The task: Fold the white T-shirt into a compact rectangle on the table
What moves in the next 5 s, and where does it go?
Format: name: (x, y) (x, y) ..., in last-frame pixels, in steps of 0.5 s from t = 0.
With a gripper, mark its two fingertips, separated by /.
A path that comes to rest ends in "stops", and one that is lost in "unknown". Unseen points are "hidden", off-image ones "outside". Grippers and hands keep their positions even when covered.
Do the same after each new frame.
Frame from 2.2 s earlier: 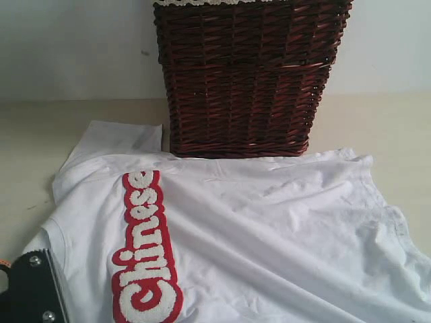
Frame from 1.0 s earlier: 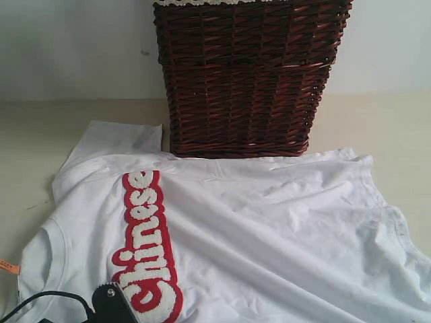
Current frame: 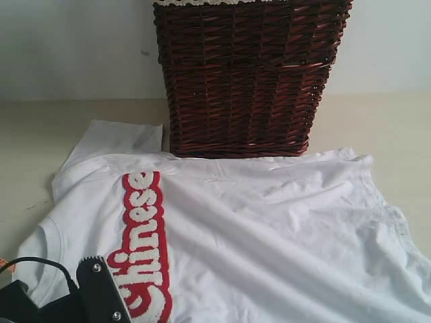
white T-shirt with red lettering: (218, 242) (216, 246) (213, 248) (213, 248) (213, 248) (213, 248) (213, 248) (214, 247) (215, 245) (215, 244) (213, 249)
robot's left gripper: outside outside outside outside outside outside outside outside (91, 304)/(92, 306) outside outside

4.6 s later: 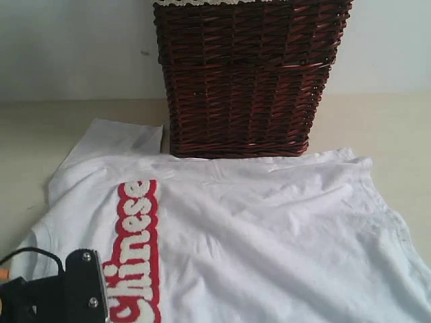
robot's left gripper: outside outside (79, 314)/(80, 316) (70, 272)/(96, 306) (77, 254)/(108, 277) (94, 204)/(131, 226) (98, 270)/(129, 301) outside outside outside outside

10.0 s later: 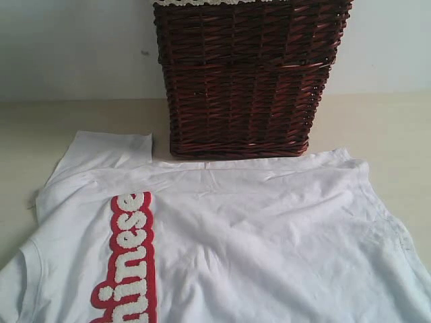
white T-shirt with red lettering: (209, 251) (209, 251) (209, 251) (209, 251) (212, 246) stops
robot's left gripper: outside outside (80, 261)/(81, 261) (83, 215)/(83, 215) (122, 209)/(123, 209) (108, 139)/(109, 139) (118, 143)/(118, 143) (34, 162)/(34, 163) (41, 108)/(42, 109) (64, 178)/(64, 178) (80, 169)/(80, 169)

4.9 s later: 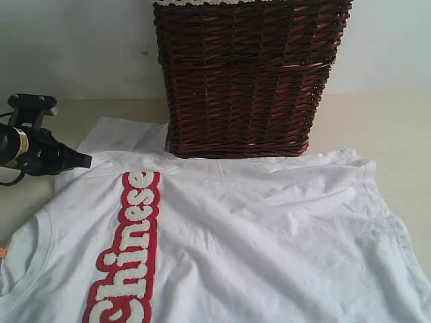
white T-shirt with red lettering: (213, 243) (213, 243) (213, 243) (213, 243) (214, 243) (215, 243) (198, 241) (189, 240) stops
robot's left gripper: (78, 165)/(79, 165) (77, 176)/(77, 177) (79, 154)/(80, 154) (52, 167)/(52, 167) (83, 202)/(84, 202) (93, 206)/(93, 206) (31, 200)/(31, 200) (43, 194)/(43, 194) (78, 125)/(78, 125) (31, 77)/(32, 77) outside

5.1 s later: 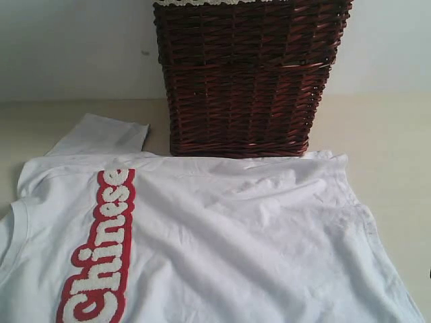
white T-shirt with red lettering: (189, 240) (189, 240) (189, 240) (189, 240) (190, 240) (206, 243) (231, 247) stops
robot's right gripper: outside outside outside (367, 238)/(387, 211) (364, 274)/(364, 274) (420, 292)/(420, 292) outside (372, 108)/(390, 92) outside outside outside

